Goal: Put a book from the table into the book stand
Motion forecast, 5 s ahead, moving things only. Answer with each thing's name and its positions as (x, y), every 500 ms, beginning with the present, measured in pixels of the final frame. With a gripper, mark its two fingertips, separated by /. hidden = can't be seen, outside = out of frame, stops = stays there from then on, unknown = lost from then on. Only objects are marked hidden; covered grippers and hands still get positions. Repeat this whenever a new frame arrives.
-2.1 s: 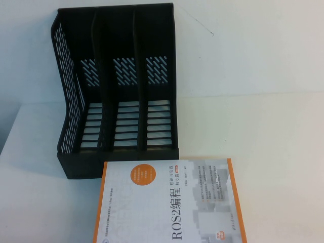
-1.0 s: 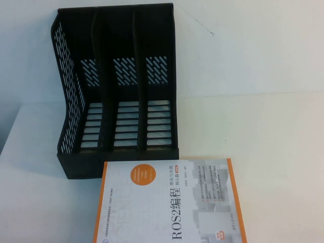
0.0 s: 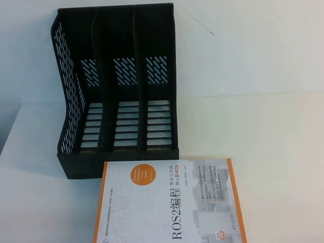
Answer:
white and orange ROS2 book: (170, 206) (170, 206) (170, 206) (170, 206) (170, 206) (170, 206) (170, 206) (169, 205) (163, 205) (144, 208) (140, 209)
left gripper: outside outside outside outside outside outside (15, 232)/(18, 241) (31, 219)/(36, 236) (33, 223)/(37, 238) (34, 225)/(37, 239) (44, 229)/(44, 241)
right gripper: outside outside outside outside outside outside outside (268, 194)/(271, 204) (227, 190)/(233, 201) (209, 193)/(215, 204) (211, 183)/(217, 192)

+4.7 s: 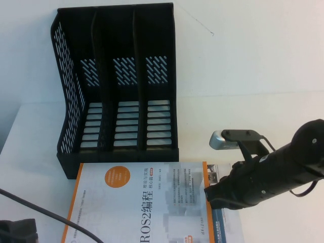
white and orange ROS2 book: (140, 209) (140, 209) (140, 209) (140, 209) (140, 209) (140, 209) (140, 209) (140, 209) (146, 209) (141, 204) (124, 181)
left gripper: (34, 224)/(37, 239) (50, 232)/(49, 242) (87, 225)/(78, 236) (77, 180)/(74, 187) (84, 183)/(70, 196) (78, 191)/(59, 208) (89, 196)/(70, 215) (93, 194)/(74, 215) (96, 203)/(85, 214) (90, 193)/(81, 202) (75, 163)/(68, 170)
right gripper: (205, 192)/(211, 205) (215, 176)/(221, 184) outside outside outside outside outside outside outside outside outside

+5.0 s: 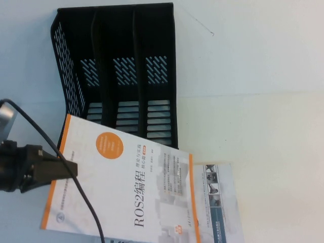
white and orange ROS2 book: (126, 186) (95, 106) (85, 48) (114, 44) (127, 58) (128, 62) (124, 60) (122, 59) (130, 68) (140, 80) (144, 84)
left gripper: (77, 170)/(70, 177) (43, 70)/(36, 77) (34, 2)/(28, 7) (80, 3)/(73, 5) (106, 14)/(98, 18) (108, 19)/(101, 23) (104, 16)/(96, 20) (101, 14)/(94, 18) (122, 16)/(110, 29) (135, 11)/(119, 27) outside

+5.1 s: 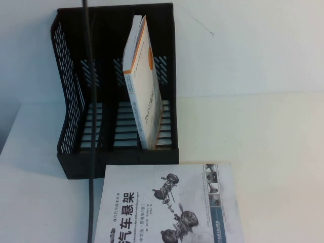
left gripper: outside (12, 90)/(25, 154) (14, 106)/(28, 173) (8, 110)/(21, 179) outside outside outside outside outside outside outside

